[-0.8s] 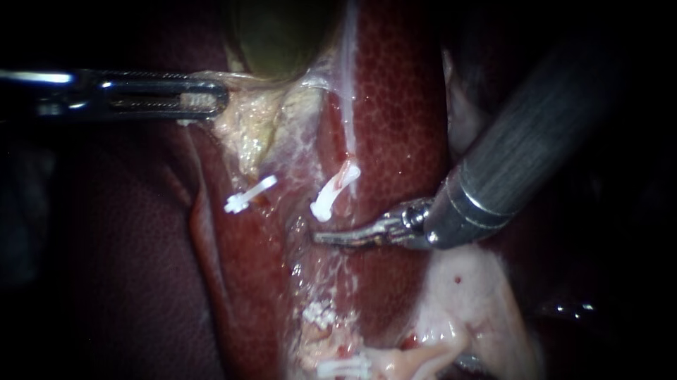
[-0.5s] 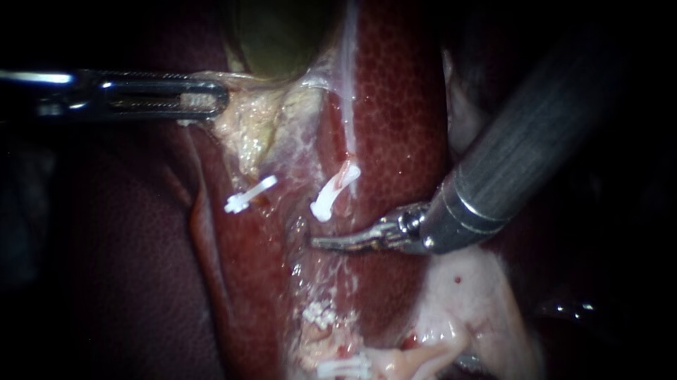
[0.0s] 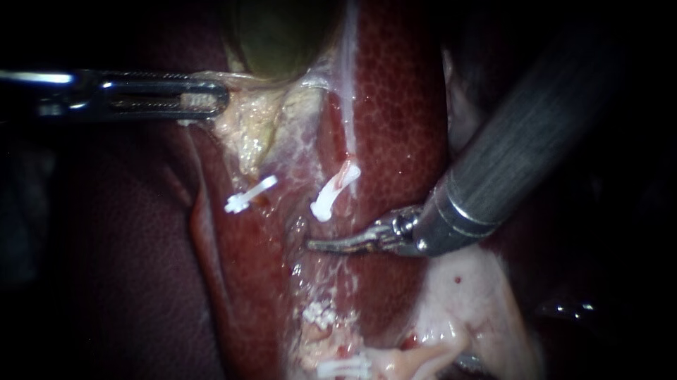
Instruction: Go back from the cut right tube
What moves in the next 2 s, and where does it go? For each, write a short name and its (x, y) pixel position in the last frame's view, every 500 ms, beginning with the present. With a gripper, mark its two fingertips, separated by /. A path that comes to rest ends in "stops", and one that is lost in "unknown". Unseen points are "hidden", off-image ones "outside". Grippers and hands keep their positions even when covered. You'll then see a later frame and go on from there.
left gripper: (228, 95)/(226, 103) (228, 96)/(226, 104) (227, 96)/(225, 104) (244, 107)/(242, 116) (254, 114)/(252, 122)
right gripper: (308, 244)/(309, 247) (336, 244)/(341, 268) (364, 245)/(373, 288) (393, 209)/(401, 260) (410, 188)/(417, 243)

